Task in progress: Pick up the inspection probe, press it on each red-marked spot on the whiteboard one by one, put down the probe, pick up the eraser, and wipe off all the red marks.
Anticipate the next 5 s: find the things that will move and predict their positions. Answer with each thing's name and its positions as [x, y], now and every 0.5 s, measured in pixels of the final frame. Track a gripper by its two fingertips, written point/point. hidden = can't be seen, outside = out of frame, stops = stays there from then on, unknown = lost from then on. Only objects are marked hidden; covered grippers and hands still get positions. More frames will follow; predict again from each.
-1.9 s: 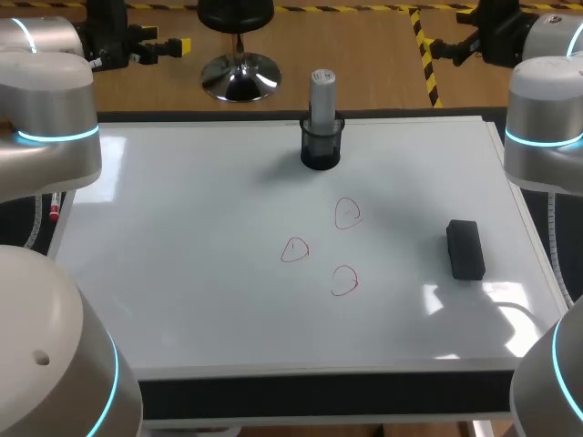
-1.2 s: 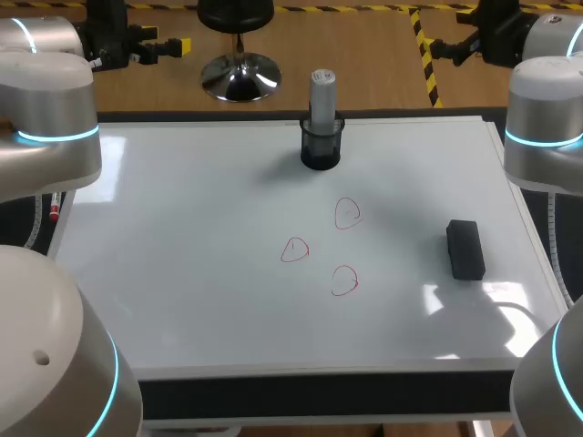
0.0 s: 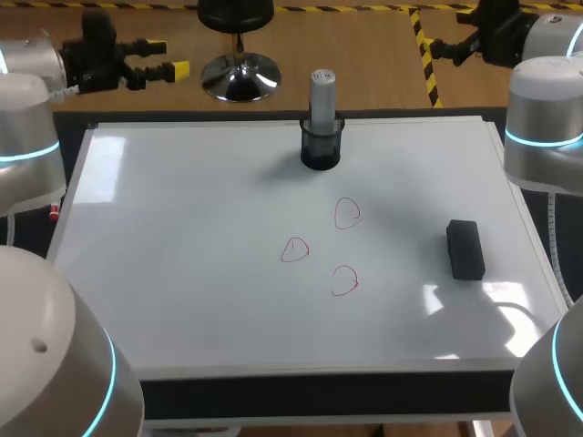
robot's left gripper: [166, 46]/[187, 62] [173, 59]/[181, 84] [187, 65]/[191, 94] [206, 74]/[208, 104] [225, 84]/[226, 113] [241, 87]/[242, 116] [255, 86]/[256, 115] [273, 85]/[274, 113] [290, 90]/[291, 117] [305, 90]/[306, 117] [312, 90]/[313, 117]

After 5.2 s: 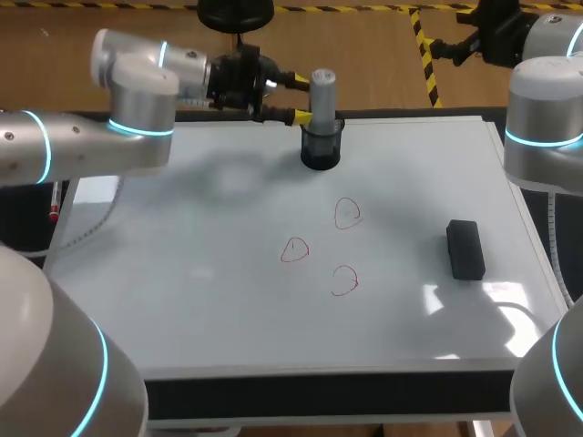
grey cylindrical inspection probe: [322, 115] [322, 115] [322, 115] [322, 115] [321, 113] [320, 106] [320, 96] [320, 85] [320, 69] [318, 58] [316, 53]
robot's left gripper: [310, 86]/[312, 113] [317, 83]/[319, 110] [326, 90]/[327, 115] [330, 97]/[331, 122] [335, 101]/[336, 118] [331, 95]/[332, 110] [333, 87]/[332, 102] [335, 73]/[334, 89] [335, 55]/[334, 72] [335, 46]/[333, 64] [331, 40]/[331, 59]

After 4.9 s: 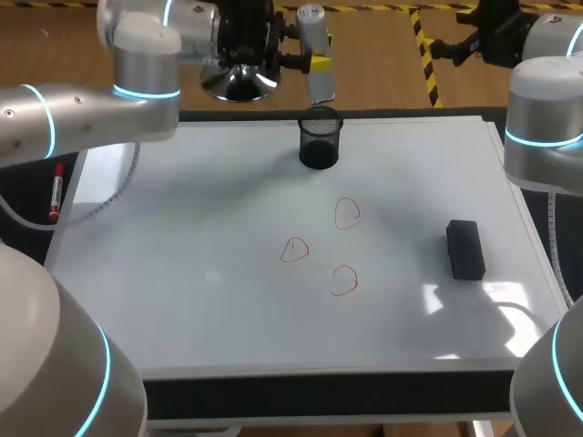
grey cylindrical inspection probe: [316, 53] [314, 53] [313, 52] [306, 53] [288, 62] [264, 75] [243, 90] [225, 110] [207, 129] [209, 149] [223, 169]
robot's left gripper: [332, 39]/[331, 58] [330, 39]/[330, 58] [330, 39]/[330, 58] [324, 40]/[321, 59] [307, 51]/[301, 70] [282, 64]/[275, 84] [261, 80]/[253, 101] [240, 95]/[231, 116] [225, 119]/[213, 141] [227, 133]/[216, 155] [245, 155]/[233, 177]

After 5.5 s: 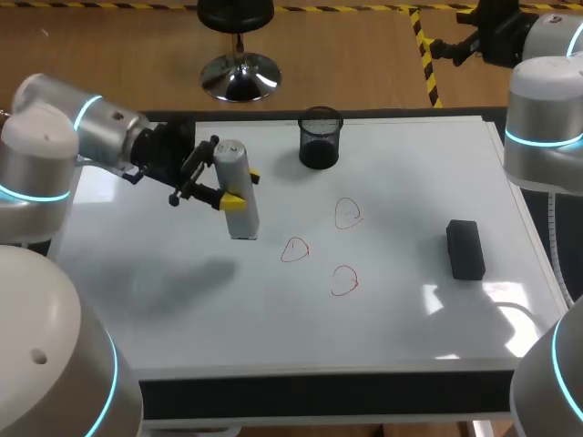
grey cylindrical inspection probe: [237, 189] [253, 199] [272, 206] [285, 214] stops
robot's left gripper: [259, 179]/[247, 200] [275, 190]/[263, 212] [294, 197]/[284, 219] [307, 203]/[297, 224] [311, 205]/[301, 227] stops
robot's right gripper: [423, 41]/[452, 18] [423, 41]/[452, 18] [423, 41]/[452, 18] [423, 41]/[452, 18] [423, 41]/[452, 18] [423, 41]/[452, 18] [423, 41]/[452, 18] [423, 41]/[452, 18] [418, 29]/[449, 16] [417, 24]/[451, 22] [416, 24]/[450, 22]

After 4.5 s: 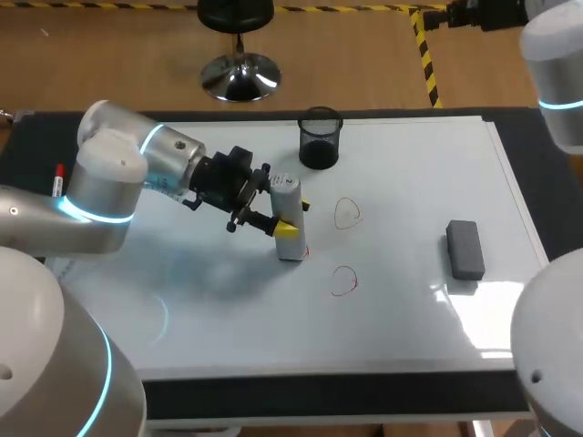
robot's right gripper: [417, 24]/[451, 22] [416, 24]/[450, 22] [416, 28]/[452, 28] [401, 48]/[443, 47] [396, 69]/[444, 67] [392, 99]/[444, 98] [402, 120]/[456, 121] [405, 121]/[459, 122] [406, 124]/[461, 125] [420, 150]/[476, 152] [437, 179]/[493, 181]

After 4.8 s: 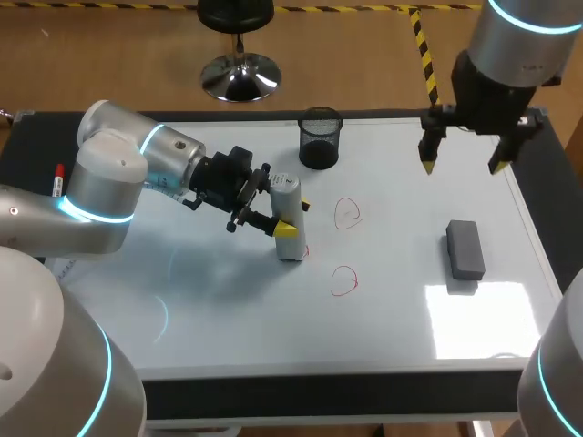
robot's right gripper: [430, 171]/[486, 172] [445, 192]/[501, 193] [440, 211]/[494, 211] [446, 229]/[498, 229] [449, 236]/[499, 237] [452, 241]/[499, 243] [450, 241]/[495, 244] [447, 244]/[490, 247] [442, 248]/[485, 251] [449, 251]/[473, 253] [449, 247]/[473, 249]

